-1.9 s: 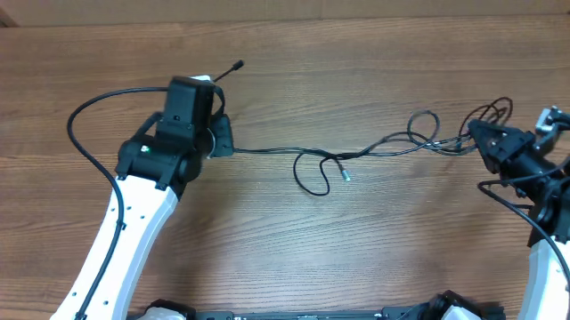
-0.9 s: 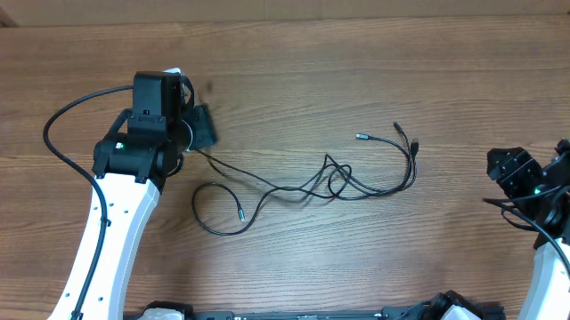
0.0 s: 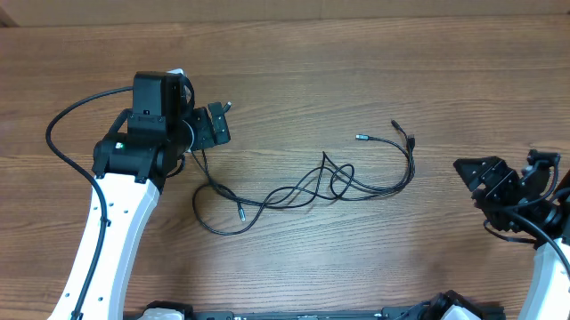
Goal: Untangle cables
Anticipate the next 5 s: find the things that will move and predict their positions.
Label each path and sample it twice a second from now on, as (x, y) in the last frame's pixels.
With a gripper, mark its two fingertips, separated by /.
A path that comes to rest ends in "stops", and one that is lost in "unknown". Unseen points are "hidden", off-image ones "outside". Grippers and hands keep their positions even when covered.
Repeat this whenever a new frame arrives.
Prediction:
black cable with small plugs: (307, 173) (307, 173) (307, 173) (307, 173) (307, 173) (307, 173) (307, 173) (321, 168) (344, 160) (398, 137) (460, 112)
robot's right gripper: (455, 165)/(472, 191) (424, 175)/(442, 192) (384, 177)/(407, 188) (339, 186)/(373, 198) (312, 180)/(347, 192) (315, 174)/(327, 179) (318, 172)/(318, 172) (342, 165)/(342, 165) (366, 129)/(366, 129) (386, 104)/(386, 104) (463, 64)/(463, 64)

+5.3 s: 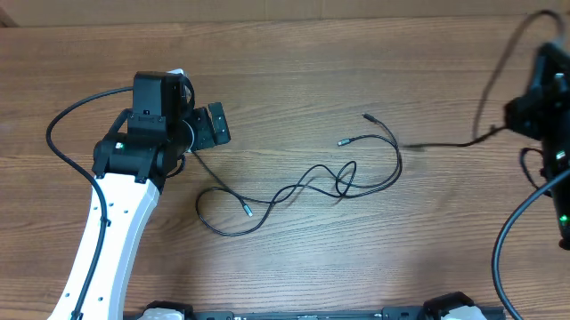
black cable with small plugs: (497, 96) (518, 131) (530, 171) (558, 199) (563, 209) (560, 207) (552, 201) (545, 202) stops
robot's right gripper: (552, 55)/(552, 55) outside outside outside outside outside outside outside outside (498, 135)/(525, 170) (382, 145)/(420, 146)

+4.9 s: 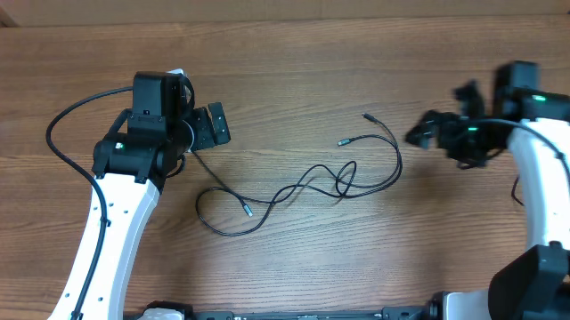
robot's right gripper: (402, 140)/(440, 151) (348, 170)/(375, 144) (320, 183)/(333, 146) (311, 187)/(322, 153) (310, 183)/(319, 154) (319, 191)/(330, 160) (318, 165)/(332, 129) (316, 177)/(329, 145) (305, 181)/(313, 151) (300, 183)/(305, 158) (304, 174)/(304, 174)

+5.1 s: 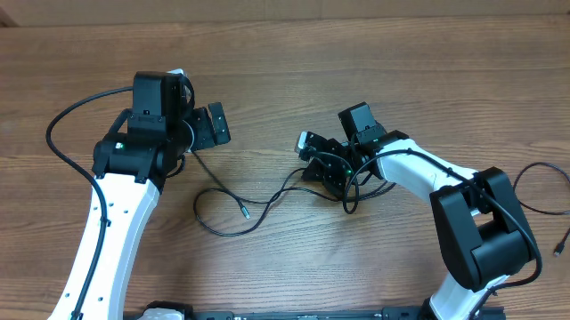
black cable with large USB plug: (298, 171) (331, 130) (365, 99) (398, 102) (438, 99) (482, 104) (506, 115) (517, 133) (522, 140) stops
black cable with silver plugs: (298, 188) (324, 156) (351, 139) (379, 169) stops
robot's right gripper: (305, 174)/(305, 174) (334, 119)/(334, 119) (409, 33)/(409, 33) (440, 16)/(440, 16) (518, 1)/(518, 1) outside outside outside outside (527, 101)/(558, 115) (436, 102)/(446, 115)

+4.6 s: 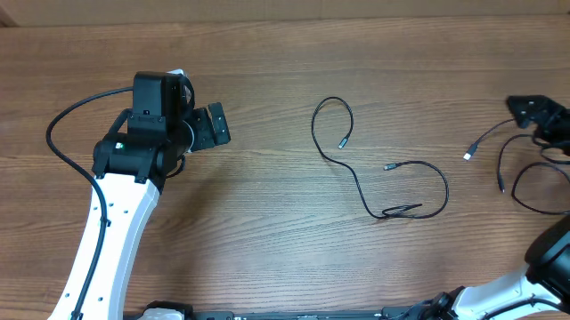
black cable with silver plugs: (379, 168) (379, 168) (379, 168) (379, 168) (375, 159) (374, 106) (417, 49) (488, 49) (503, 49) (497, 49) (508, 69)
robot's right gripper: (507, 99)/(532, 111) (422, 106)/(431, 120) (344, 164)/(371, 167) (353, 192)/(363, 191) (359, 193)/(359, 193) (374, 62)/(374, 62) outside outside outside outside outside

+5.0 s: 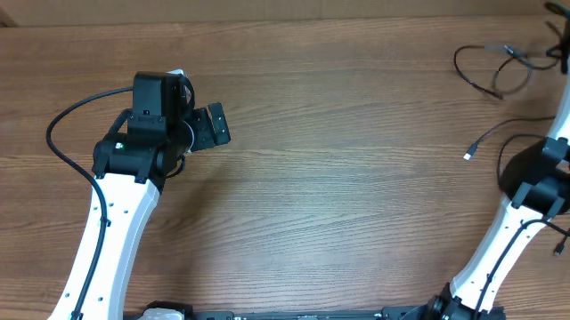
black cable with silver plugs: (508, 69) (506, 85) stops
robot's right gripper: outside outside (513, 40)/(529, 81) (421, 45)/(453, 78) (342, 65)/(383, 80) (367, 114)/(414, 125) (362, 114)/(407, 124) (360, 107)/(405, 117) stops

